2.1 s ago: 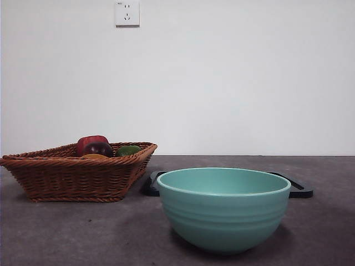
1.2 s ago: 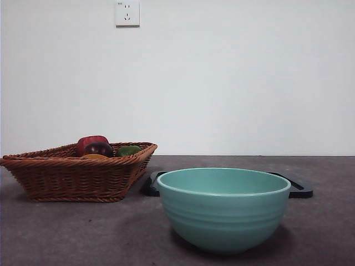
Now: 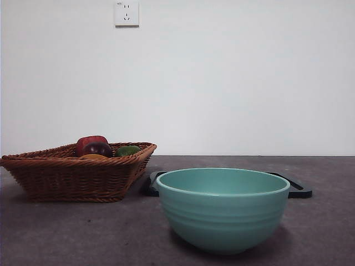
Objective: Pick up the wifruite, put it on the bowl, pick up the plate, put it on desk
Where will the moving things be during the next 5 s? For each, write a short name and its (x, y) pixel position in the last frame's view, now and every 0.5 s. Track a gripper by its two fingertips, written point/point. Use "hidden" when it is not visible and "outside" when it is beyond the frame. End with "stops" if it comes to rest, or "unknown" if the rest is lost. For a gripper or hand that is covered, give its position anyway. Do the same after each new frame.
orange fruit: (93, 168) (93, 168) (93, 168) (93, 168) (93, 168) (93, 168) (93, 168) (93, 168) (93, 168) (92, 168) (87, 155)
left gripper: outside outside outside outside outside (17, 98)/(79, 67) (57, 113)/(112, 101) (64, 144)/(117, 138) (67, 167)/(119, 164) (70, 175)/(111, 172) (72, 164)/(103, 162)

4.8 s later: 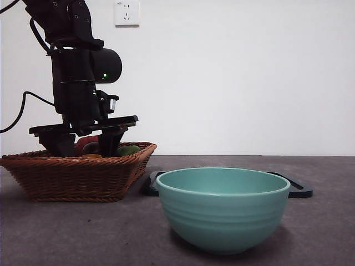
orange fruit: (91, 168) (81, 140) (98, 62) (146, 14) (201, 77) (216, 158) (218, 200) (222, 206) stops
left gripper: (75, 174)/(104, 172) (69, 152)/(101, 149) (89, 83)/(125, 72) (137, 43)/(182, 17) (185, 105)/(240, 89) (197, 181)/(251, 175) (195, 219)/(251, 218) (191, 215)/(265, 215) (191, 144)/(275, 137) outside outside

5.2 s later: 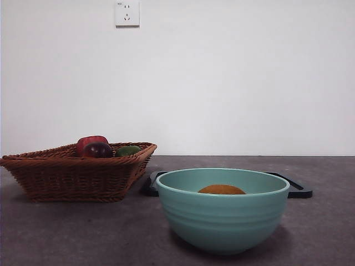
orange fruit: (222, 208) (222, 208) (222, 208) (222, 208) (222, 208) (222, 208) (222, 208) (228, 194) (224, 177) hidden hidden
teal bowl: (224, 209) (224, 209) (224, 209) (224, 209) (224, 209) (224, 209) (224, 209) (234, 197) (221, 177) (209, 168) (214, 168)
right gripper: outside outside outside outside outside (253, 144)/(311, 159) (258, 189)/(312, 192) (264, 188)/(271, 187) (250, 165)/(255, 164) (236, 162)/(240, 162) (228, 140)/(270, 139)

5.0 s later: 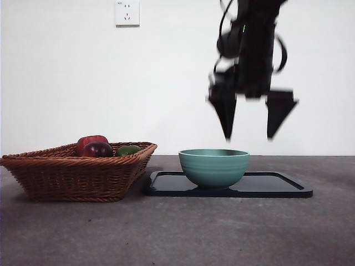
left gripper: outside outside outside outside outside outside (118, 46)/(180, 18) (166, 103)/(223, 95) (189, 134)/(237, 133) (195, 154)/(238, 153) (198, 166)/(236, 166)

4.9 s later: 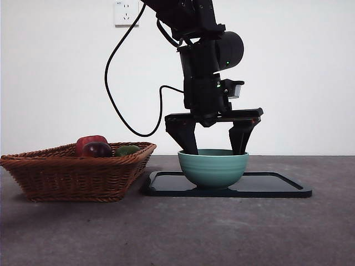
orange fruit: hidden hidden (202, 123) (162, 38) (100, 7) (75, 93) (83, 147) (87, 165) (88, 168) stops
left gripper: (197, 165)/(238, 166) (203, 167)/(227, 167) (191, 123)/(218, 123) (155, 40)/(183, 37) outside (59, 104)/(93, 105) (71, 147)/(102, 147) (76, 163)/(106, 163) (68, 144)/(117, 144) (46, 39)/(111, 21) outside

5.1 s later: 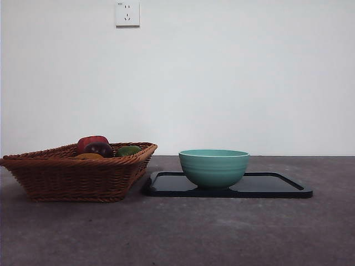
teal bowl: (214, 168) (214, 168) (214, 168) (214, 168) (214, 168) (214, 168) (211, 167) (218, 114) (204, 125) (219, 210) (220, 209)
right gripper: outside outside outside (259, 29)/(319, 62) (210, 90)/(262, 109) (218, 141)/(262, 154) (234, 162)/(246, 165) (253, 108)/(257, 108) (246, 113)/(252, 113) (257, 192)/(264, 190) (254, 195)/(263, 192)

